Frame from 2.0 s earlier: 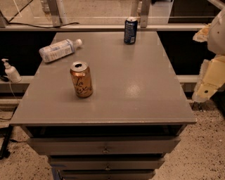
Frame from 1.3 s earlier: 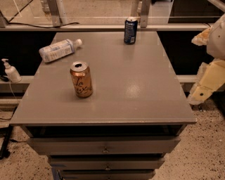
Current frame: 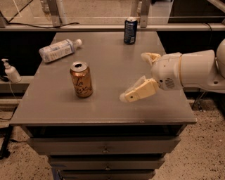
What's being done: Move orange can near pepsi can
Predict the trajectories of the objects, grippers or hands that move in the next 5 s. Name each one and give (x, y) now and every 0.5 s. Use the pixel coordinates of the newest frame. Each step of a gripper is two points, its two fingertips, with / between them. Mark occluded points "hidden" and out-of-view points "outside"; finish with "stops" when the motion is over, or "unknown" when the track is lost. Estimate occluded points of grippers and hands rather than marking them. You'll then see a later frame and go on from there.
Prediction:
orange soda can: (82, 79) (82, 79) (82, 79) (82, 79) (82, 79) (78, 78) (75, 77) (84, 70) (96, 65) (110, 61) (133, 54)
robot gripper: (122, 98)/(142, 56) (101, 98)/(124, 56) (96, 100)/(120, 58) (84, 101)/(109, 64) (76, 98)/(99, 68) (72, 91)/(89, 70) (68, 85)/(79, 72) (78, 79)/(89, 66) (90, 73)/(101, 60) (104, 70)/(115, 57) (126, 63)/(138, 50)

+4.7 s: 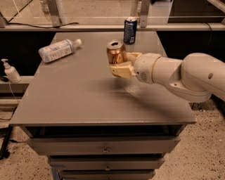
orange soda can: (117, 59) (141, 52) (152, 48) (158, 45) (160, 42) (160, 37) (156, 35) (150, 35) (146, 35) stops
robot gripper: (111, 68)/(122, 54) (134, 60)/(146, 48) (145, 56)/(157, 44) (150, 52)/(162, 41) (152, 49)/(165, 39) (152, 43)/(165, 35) (148, 40)/(160, 34) (143, 39)/(154, 33) (139, 39)/(150, 33) stops

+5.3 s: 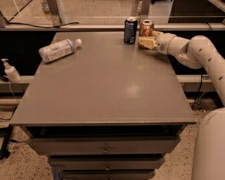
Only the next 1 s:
robot gripper: (139, 39)/(151, 32) (136, 43)/(156, 30) (136, 46)/(162, 30)

